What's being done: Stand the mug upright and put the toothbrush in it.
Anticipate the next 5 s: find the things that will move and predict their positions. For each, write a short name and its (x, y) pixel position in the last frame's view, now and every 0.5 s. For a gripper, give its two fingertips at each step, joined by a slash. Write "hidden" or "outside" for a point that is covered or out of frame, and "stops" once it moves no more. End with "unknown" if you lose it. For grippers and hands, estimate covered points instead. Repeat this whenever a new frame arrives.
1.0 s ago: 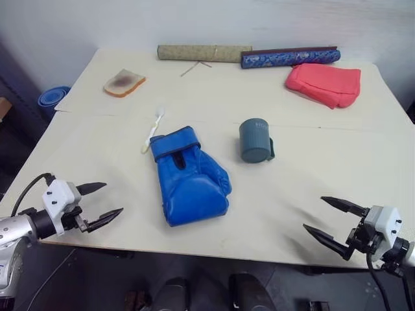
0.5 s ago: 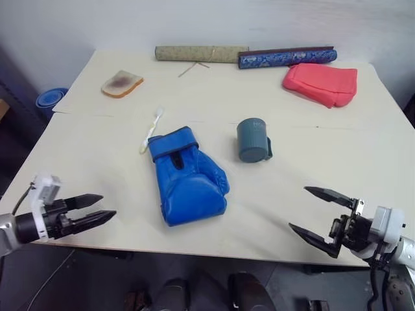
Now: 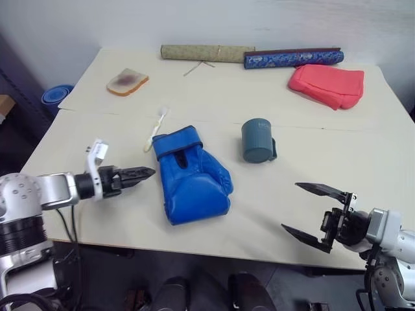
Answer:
blue boxing glove: (191, 177) (177, 165) (116, 130) (73, 178) (75, 182) (100, 181) (105, 177) (98, 180) (98, 180) (98, 180) (103, 179)
teal mug: (256, 141) (256, 141) (256, 141) (256, 141) (256, 141) (256, 140) (253, 137) (244, 136) (241, 138) (246, 143) (253, 149)
left gripper: (152, 169)/(156, 172) (171, 166)/(169, 172) (107, 143)/(107, 152) (65, 181)/(67, 189) (44, 188)/(63, 204) (104, 170)/(111, 198) (133, 152)/(138, 180) (158, 156)/(163, 185) (163, 155)/(168, 184) (164, 143)/(173, 171) (125, 144)/(136, 169)
right gripper: (294, 183)/(281, 224) (295, 182)/(280, 221) (296, 188)/(281, 223) (290, 181)/(278, 215) (305, 158)/(296, 174) (278, 153)/(282, 157) (267, 145)/(268, 149) (258, 142)/(258, 146) (256, 143)/(256, 147) (264, 133)/(261, 139) (295, 134)/(279, 151)

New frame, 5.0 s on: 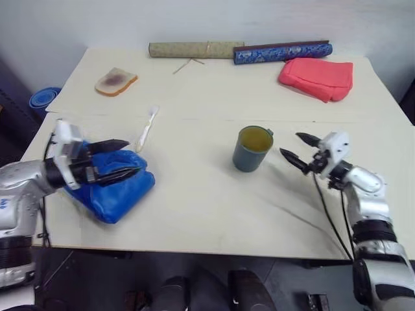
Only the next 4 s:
blue boxing glove: (102, 179) (113, 172) (113, 176) (108, 177) (110, 176) (128, 169) (148, 169) (151, 169) (146, 170)
teal mug: (252, 148) (261, 152) stops
white and yellow toothbrush: (154, 130) (154, 130) (154, 130) (156, 129) (174, 112) (221, 50) (278, 84) (280, 95) (277, 124)
left gripper: (130, 143)/(141, 168) (45, 171)/(65, 173) (146, 124)/(145, 128) (155, 137)/(154, 141) (169, 127)/(167, 131) (220, 83)/(220, 88) (266, 121)/(269, 127) (263, 120)/(267, 129) (241, 111)/(247, 134)
right gripper: (296, 133)/(279, 148) (290, 144)/(270, 181) (295, 142)/(275, 179) (298, 134)/(275, 170) (307, 135)/(282, 170) (321, 143)/(294, 176) (348, 148)/(312, 179) (347, 151)/(310, 179) (349, 152)/(312, 181)

